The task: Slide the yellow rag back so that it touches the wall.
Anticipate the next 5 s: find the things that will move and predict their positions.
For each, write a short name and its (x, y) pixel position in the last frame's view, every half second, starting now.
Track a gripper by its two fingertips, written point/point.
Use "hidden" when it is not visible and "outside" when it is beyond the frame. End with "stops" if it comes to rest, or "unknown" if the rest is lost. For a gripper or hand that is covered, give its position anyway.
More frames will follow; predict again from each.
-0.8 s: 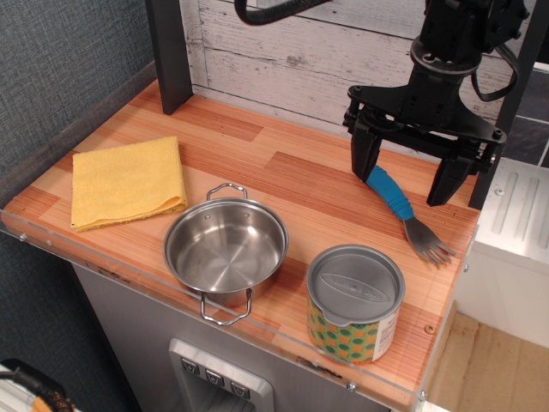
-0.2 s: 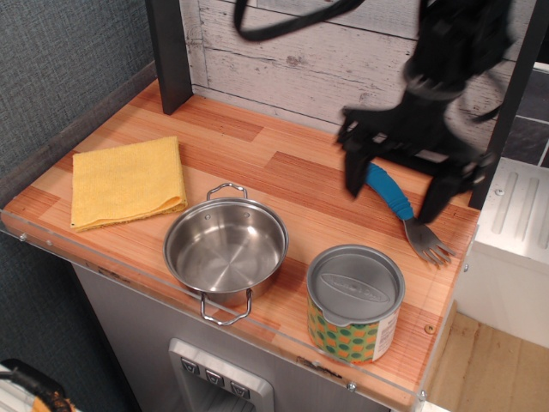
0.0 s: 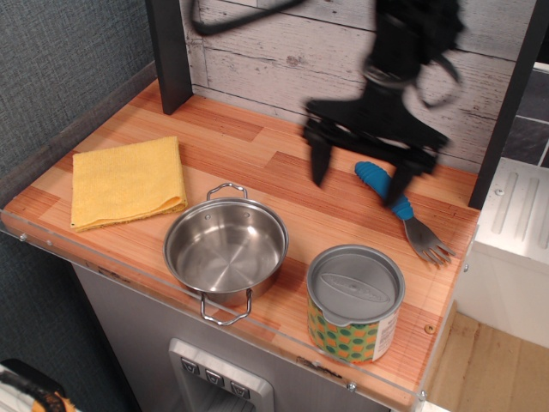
yellow folded rag: (127, 182) (127, 182) (127, 182) (127, 182) (127, 182) (128, 180) (130, 178) (164, 166) (206, 152) (232, 141) (242, 136)
black robot gripper: (317, 186)/(387, 208) (226, 155)/(290, 163) (162, 154)/(202, 156) (129, 161)/(148, 161) (126, 178)/(134, 177) (133, 186)/(141, 185) (136, 185)/(145, 184) (170, 171)/(179, 169) (212, 157)/(221, 154) (238, 145)/(247, 142) (249, 139)/(258, 136)

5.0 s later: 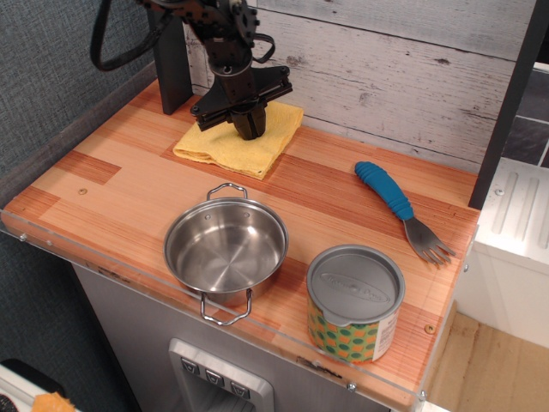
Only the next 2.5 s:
black robot gripper: (249, 139)/(258, 136) (247, 140)/(256, 137) (238, 112)/(272, 100) (223, 92)/(278, 78) (201, 95)/(270, 84) (184, 97)/(264, 88)

